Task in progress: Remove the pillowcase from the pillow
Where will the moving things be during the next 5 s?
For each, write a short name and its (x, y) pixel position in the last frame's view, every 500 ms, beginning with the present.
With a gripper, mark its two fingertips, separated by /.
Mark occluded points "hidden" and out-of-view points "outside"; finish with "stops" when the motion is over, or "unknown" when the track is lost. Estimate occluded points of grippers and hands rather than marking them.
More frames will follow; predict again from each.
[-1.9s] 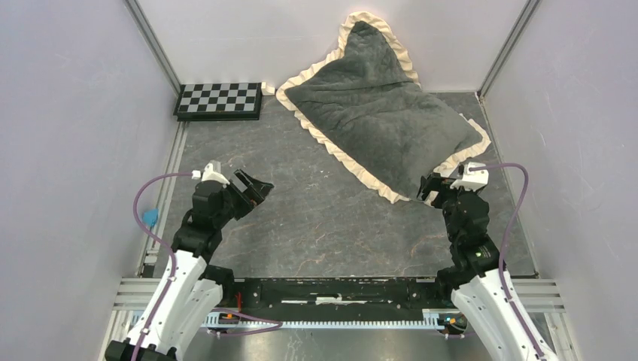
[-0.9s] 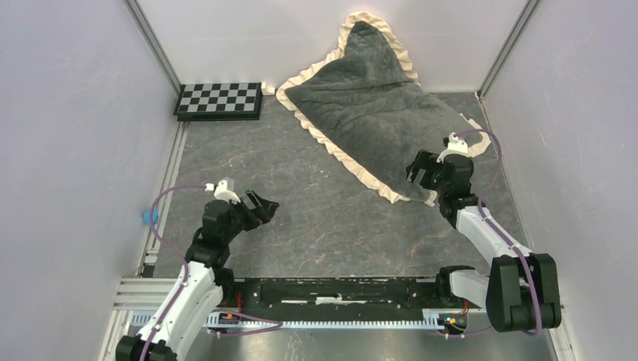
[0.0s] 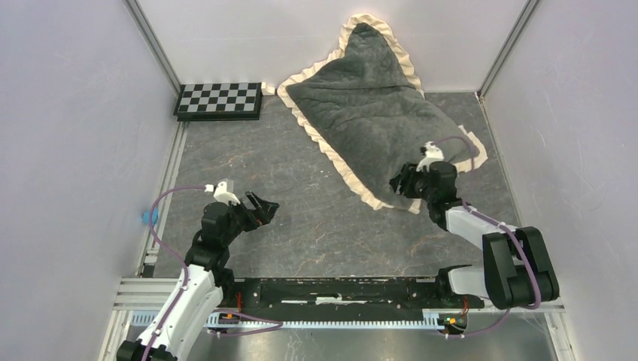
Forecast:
grey and cream ruffled pillowcase: (380, 118) (363, 135) (352, 143) (333, 146) (318, 157) (318, 158) (313, 159) (313, 160) (313, 160) (315, 161) (330, 169)
robot's left gripper: (258, 211)/(277, 205) (258, 210)/(277, 204) (258, 210)/(277, 204) (258, 210)/(277, 204) (258, 210)/(276, 204) (250, 209)/(265, 193) (245, 207)/(260, 190) (249, 208)/(264, 191) (251, 210)/(266, 194) (252, 211)/(267, 195) (264, 211)/(278, 196)
robot's right gripper: (389, 181)/(402, 182) (341, 194)/(359, 179) (405, 177)/(433, 181) (340, 209)/(359, 195) (350, 178)/(375, 163) (359, 188)/(382, 181) (324, 220)/(339, 204) (358, 173)/(378, 171) (365, 155)/(384, 161) (361, 145)/(366, 148) (393, 145)/(393, 145)

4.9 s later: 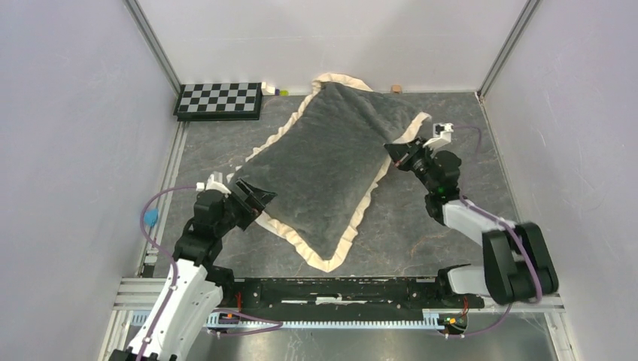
grey and cream ruffled pillowcase: (327, 168) (354, 176) (362, 178) (361, 178) (374, 189) (375, 182) (359, 185) (344, 195) stops
robot's left gripper: (261, 210)/(276, 195) (279, 206)/(297, 199) (320, 197)/(344, 210) (338, 205)/(364, 224) (351, 218)/(351, 218) (348, 178)/(348, 178) (292, 175)/(296, 165) (244, 170)/(262, 157) (262, 208)/(277, 197) (291, 225)/(308, 216) (289, 220)/(305, 209)
robot's right gripper: (387, 144)/(387, 144) (419, 139)/(419, 139) (414, 124)/(414, 124) (411, 125)/(411, 125) (425, 134)/(425, 134) (429, 82)/(429, 82) (385, 115)/(411, 119) (378, 152)/(402, 143) (348, 200)/(366, 184) (331, 228)/(346, 207) (316, 251)/(325, 226)

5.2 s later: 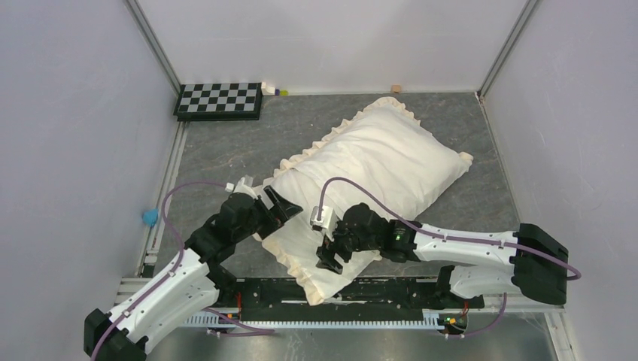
grey and cream ruffled pillowcase: (348, 194) (348, 194) (348, 194) (349, 194) (350, 194) (350, 194) (350, 194) (350, 194) (350, 194) (354, 193) (365, 190)
white pillow with yellow band: hidden hidden hidden hidden hidden hidden hidden hidden (363, 180) (368, 178) (378, 171)
robot's left gripper: (284, 221)/(301, 208) (284, 228)/(301, 215) (294, 225)/(310, 213) (292, 231)/(303, 222) (295, 233)/(295, 233) (294, 236)/(294, 236) (294, 237)/(294, 237) (293, 240)/(293, 240) (293, 240)/(293, 240) (294, 237)/(294, 237) (301, 223)/(301, 223)
robot's right gripper: (317, 266)/(323, 241) (310, 274)/(315, 247) (324, 227)/(344, 203) (331, 236)/(350, 213) (318, 242)/(334, 217) (309, 239)/(326, 216) (310, 229)/(330, 208) (305, 230)/(324, 209) (306, 229)/(326, 209) (322, 208)/(322, 208) (350, 185)/(350, 185)

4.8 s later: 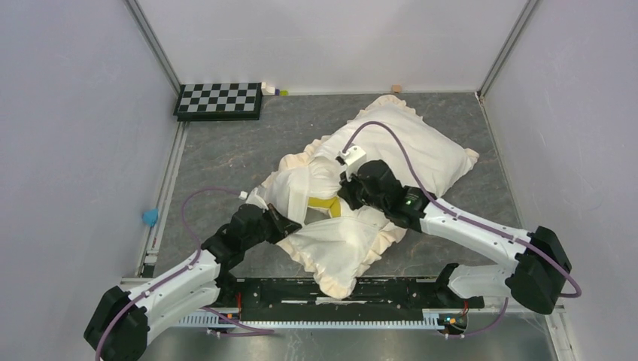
grey and cream ruffled pillowcase: (361, 191) (373, 187) (373, 187) (373, 190) (375, 188) (374, 183) stops
white pillow with yellow band: (375, 173) (385, 167) (386, 166) (386, 163) (382, 159) (379, 156) (378, 156) (376, 154) stops
robot's left gripper: (299, 226)/(299, 226) (304, 217)/(304, 217) (281, 198)/(303, 196) (289, 191)/(291, 190) (299, 204)/(305, 201) (297, 201)/(311, 199) (317, 227)/(335, 234) (329, 249)/(329, 249) (330, 256)/(330, 256) (303, 227)/(319, 233) (299, 206)/(319, 209)
robot's right gripper: (341, 190)/(341, 190) (351, 188)/(352, 188) (347, 193)/(347, 193) (348, 191)/(348, 191) (347, 176)/(347, 176) (337, 166)/(338, 166) (333, 166)/(333, 166) (332, 162)/(332, 162) (332, 139)/(332, 139) (340, 140)/(340, 140) (335, 148)/(335, 148)

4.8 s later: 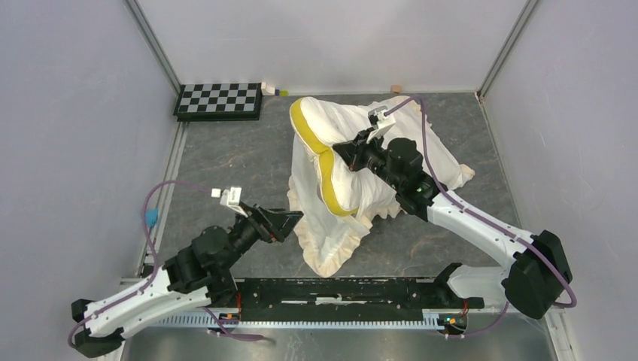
grey and cream ruffled pillowcase: (371, 179) (371, 180) (372, 180) (370, 179) (365, 178) (362, 179) (362, 179) stops
white pillow with yellow band: (373, 154) (372, 156) (372, 158) (368, 162) (358, 168) (351, 172) (349, 174) (349, 174) (347, 174) stops
robot's left gripper: (286, 209)/(302, 211) (317, 199)/(338, 201) (324, 192)/(341, 194) (327, 193)/(327, 193) (301, 200)/(301, 200) (271, 213)/(287, 205) (265, 220)/(287, 208) (289, 213)/(298, 208) (292, 207)/(292, 207) stops
robot's right gripper: (336, 144)/(336, 144) (333, 149)/(333, 149) (331, 151)/(332, 151) (326, 160)/(343, 150) (360, 183)/(386, 170) (366, 190)/(393, 178) (364, 191)/(390, 180) (345, 202)/(368, 187) (345, 192)/(369, 178) (325, 202)/(348, 183) (308, 203)/(332, 184)

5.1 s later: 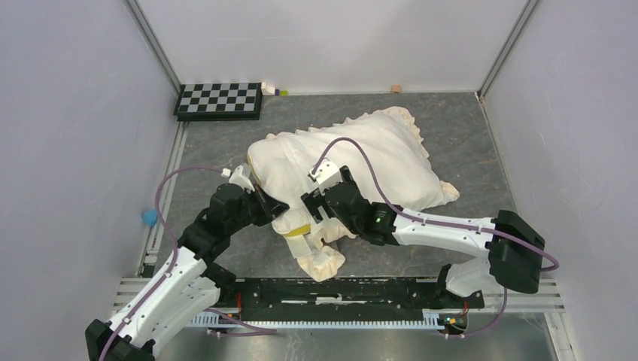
grey and cream ruffled pillowcase: (358, 182) (360, 189) (358, 189) (356, 190) (355, 191) (356, 190) (366, 196) (377, 198) (378, 198) (377, 195) (375, 193)
white pillow with yellow band: (343, 176) (328, 175) (326, 176) (325, 178) (331, 183) (334, 185) (339, 188) (338, 184) (342, 180) stops
robot's left gripper: (287, 206)/(287, 206) (266, 195)/(266, 195) (266, 197)/(266, 197) (275, 199)/(275, 199) (284, 224)/(284, 224) (288, 235)/(288, 235) (280, 220)/(280, 220) (263, 211)/(263, 211) (266, 199)/(266, 199) (280, 189)/(280, 189) (275, 189)/(275, 189)
robot's right gripper: (312, 200)/(337, 182) (375, 182)/(404, 177) (369, 186)/(395, 175) (350, 185)/(371, 167) (302, 174)/(323, 153) (296, 176)/(317, 156) (330, 152)/(355, 143) (378, 137)/(405, 137) (379, 125)/(406, 121) (337, 150)/(365, 135) (346, 205)/(372, 191)

